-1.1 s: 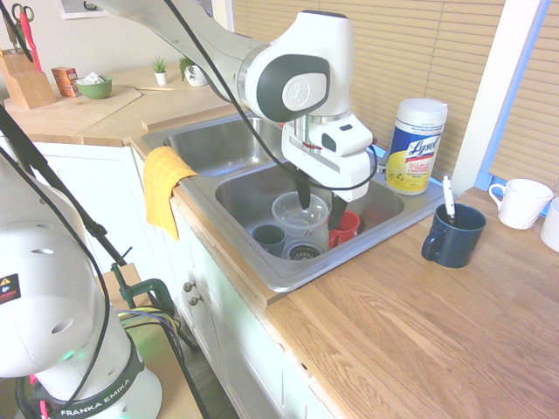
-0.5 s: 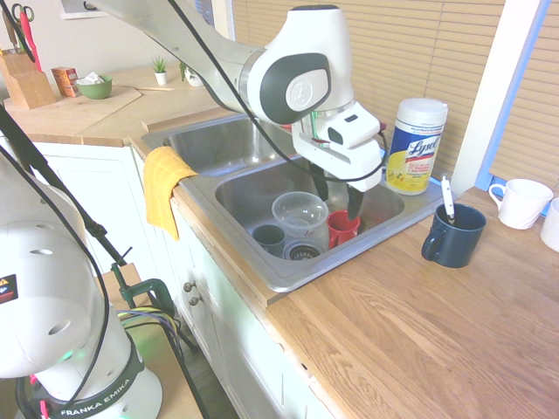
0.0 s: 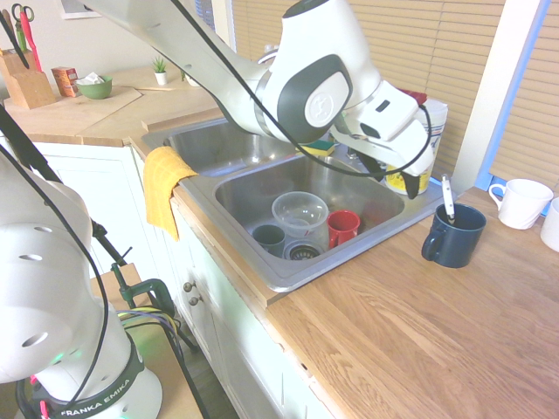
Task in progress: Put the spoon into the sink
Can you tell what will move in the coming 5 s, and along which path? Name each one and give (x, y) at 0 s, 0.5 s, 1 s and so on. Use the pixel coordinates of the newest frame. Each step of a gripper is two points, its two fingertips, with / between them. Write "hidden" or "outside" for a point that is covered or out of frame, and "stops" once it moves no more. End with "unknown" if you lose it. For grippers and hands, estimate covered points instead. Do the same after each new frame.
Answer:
white-handled spoon: (451, 212) (451, 212) (451, 212) (451, 212) (451, 212) (451, 212) (449, 211) (448, 209) (446, 207) (446, 180) (446, 160)
gripper: (411, 191)/(380, 175) (451, 190)/(415, 175) (466, 188)/(428, 176) (469, 193)/(430, 182) (466, 192)/(429, 185) (459, 192)/(435, 189) (455, 190)/(449, 190) (455, 188)/(454, 188) (452, 182)/(451, 182) (448, 150)/(447, 150) (458, 126)/(457, 126)

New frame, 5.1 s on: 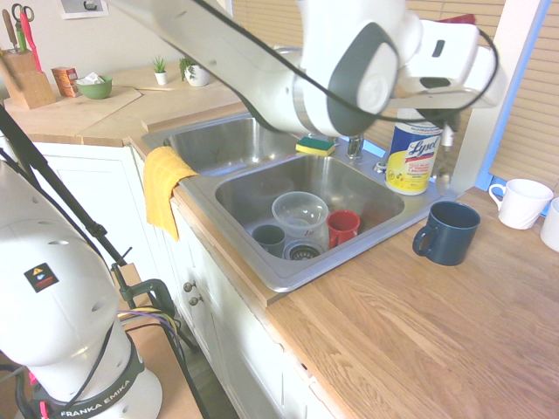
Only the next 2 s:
white-handled spoon: (445, 157) (390, 163) (339, 183) (324, 209) (318, 221)
gripper: (453, 125)/(452, 125) (388, 132)/(388, 132) (334, 149)/(333, 150) (317, 183)/(317, 183) (314, 197)/(314, 197)

